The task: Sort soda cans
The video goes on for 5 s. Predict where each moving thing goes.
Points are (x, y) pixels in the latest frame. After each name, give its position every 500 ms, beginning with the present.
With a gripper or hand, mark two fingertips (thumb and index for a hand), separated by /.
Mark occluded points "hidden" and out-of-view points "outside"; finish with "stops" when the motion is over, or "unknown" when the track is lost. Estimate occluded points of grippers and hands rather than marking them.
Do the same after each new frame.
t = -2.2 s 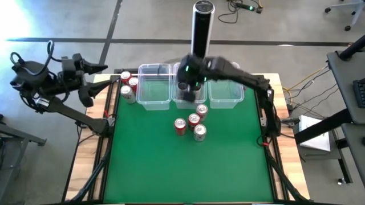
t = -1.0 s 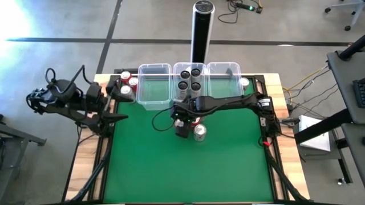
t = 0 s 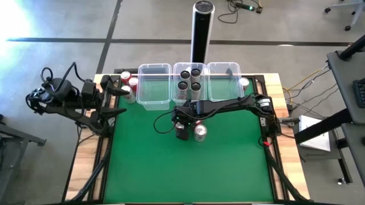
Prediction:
red soda can: (180, 126) (171, 118) (212, 83) (222, 79) (220, 80) (218, 80) stops
left gripper: (129, 93)/(127, 109) (126, 91)/(123, 108) (127, 89)/(125, 106) (125, 87)/(124, 104) (117, 78)/(118, 93) (110, 70)/(113, 83) (107, 67)/(111, 79) (110, 70)/(113, 83) (114, 72)/(116, 86) (118, 74)/(120, 89) (120, 77)/(122, 92)
right gripper: (180, 121)/(181, 132) (172, 112)/(173, 124) (212, 78)/(216, 89) (220, 73)/(225, 84) (218, 74)/(223, 85) (216, 75)/(221, 86) (216, 72)/(222, 84) (212, 88)/(217, 102) (204, 105)/(207, 119) (197, 112)/(198, 126) (194, 115)/(194, 128)

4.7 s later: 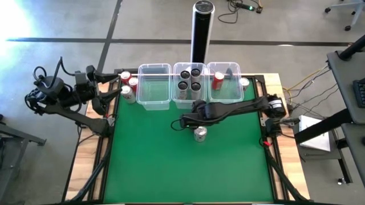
red soda can: (195, 122) (195, 122) (194, 124) (191, 108) (217, 86) (221, 87) (219, 91) stops
left gripper: (119, 75)/(121, 90) (121, 77)/(122, 93) (120, 79)/(120, 96) (120, 78)/(120, 94) (120, 78)/(119, 94) (115, 70)/(119, 83) (112, 66)/(118, 75) (112, 67)/(118, 75) (115, 73)/(120, 80) (120, 81)/(121, 86) (120, 70)/(113, 74)
right gripper: (194, 114)/(194, 129) (194, 116)/(194, 128) (194, 117)/(194, 128) (191, 102)/(193, 113) (215, 80)/(220, 90) (219, 82)/(224, 91) (216, 85)/(221, 95) (215, 84)/(221, 95) (214, 78)/(222, 91) (215, 69)/(223, 82) (216, 77)/(224, 90)

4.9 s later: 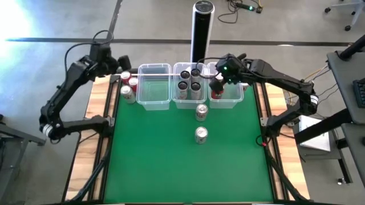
red soda can: (127, 80) (127, 80) (127, 80) (127, 80) (127, 80) (127, 80) (127, 79) (127, 77) (125, 70) (124, 66) hidden
left gripper: (118, 70)/(112, 73) (129, 72)/(117, 78) (132, 73)/(119, 78) (133, 74)/(120, 79) (133, 75)/(121, 81) (133, 76)/(121, 81) (132, 76)/(121, 81) (132, 74)/(121, 78) (130, 67)/(120, 71) (134, 72)/(124, 77) (146, 95)/(138, 102)
right gripper: (216, 77)/(223, 91) (218, 75)/(226, 88) (219, 81)/(226, 95) (220, 82)/(228, 95) (221, 82)/(229, 96) (222, 83)/(229, 96) (222, 84)/(229, 97) (222, 84)/(229, 97) (223, 82)/(230, 95) (224, 84)/(230, 98) (224, 93)/(230, 106)
hand on the left: outside outside (125, 191)/(113, 189) (125, 188)/(112, 186) (125, 185)/(112, 182) (125, 183)/(112, 181) (125, 182)/(112, 180) (124, 181)/(111, 180) (120, 186)/(109, 183) (118, 188)/(108, 186) outside

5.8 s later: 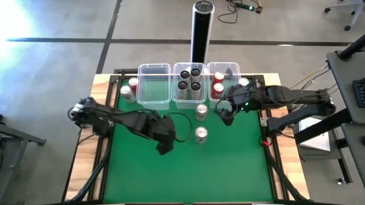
red soda can: hidden hidden (189, 139) (189, 139) (188, 140) (188, 140) (188, 140) (187, 138) (194, 116) (220, 88) (230, 87)
left gripper: (165, 131)/(160, 141) (180, 133)/(177, 144) (188, 133)/(185, 144) (189, 132)/(187, 144) (184, 129)/(181, 145) (165, 122)/(161, 138) (155, 119)/(148, 134) (156, 115)/(146, 132) (153, 109)/(142, 126) (147, 104)/(137, 120) (149, 101)/(139, 115)
right gripper: (225, 107)/(230, 121) (224, 125)/(229, 140) (229, 137)/(234, 152) (225, 142)/(230, 156) (213, 142)/(219, 156) (195, 136)/(201, 151) (188, 134)/(193, 147) (186, 132)/(190, 143) (195, 110)/(198, 121) (220, 82)/(224, 93) (229, 81)/(234, 91)

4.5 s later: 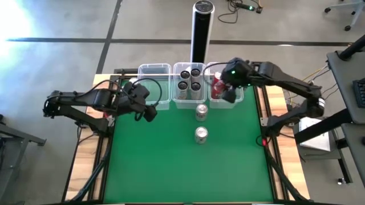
red soda can: (220, 88) (230, 87) (228, 89) (227, 91) stops
left gripper: (147, 104)/(137, 120) (149, 101)/(139, 115) (149, 95)/(140, 108) (149, 95)/(140, 108) (147, 89)/(137, 101) (144, 84)/(133, 94) (141, 79)/(129, 87) (141, 78)/(127, 83) (140, 79)/(127, 84) (140, 80)/(127, 86) (140, 81)/(128, 87)
right gripper: (220, 82)/(224, 93) (229, 81)/(234, 91) (226, 83)/(232, 93) (225, 85)/(231, 95) (227, 80)/(233, 91) (228, 76)/(235, 87) (233, 72)/(242, 84) (242, 73)/(251, 85) (244, 76)/(254, 87) stops

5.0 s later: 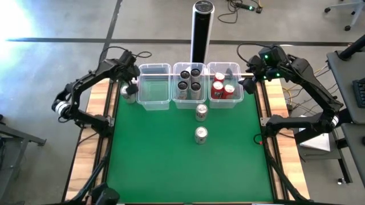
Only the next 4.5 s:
red soda can: (135, 86) (136, 85) (136, 84) (135, 83) (133, 79) (132, 65) (154, 80) (162, 105) (164, 132) (167, 140)
left gripper: (140, 81)/(128, 87) (140, 81)/(129, 87) (140, 80)/(131, 86) (140, 79)/(130, 85) (138, 76)/(128, 82) (135, 63)/(127, 68) (152, 74)/(146, 83) (160, 99)/(155, 109) (165, 126)/(160, 136) (169, 134)/(164, 144)
right gripper: (245, 76)/(254, 88) (245, 76)/(254, 87) (245, 76)/(254, 87) (245, 76)/(254, 87) (245, 76)/(254, 87) (245, 76)/(254, 87) (242, 78)/(252, 90) (235, 84)/(244, 96) (227, 91)/(235, 104) (222, 85)/(230, 98)

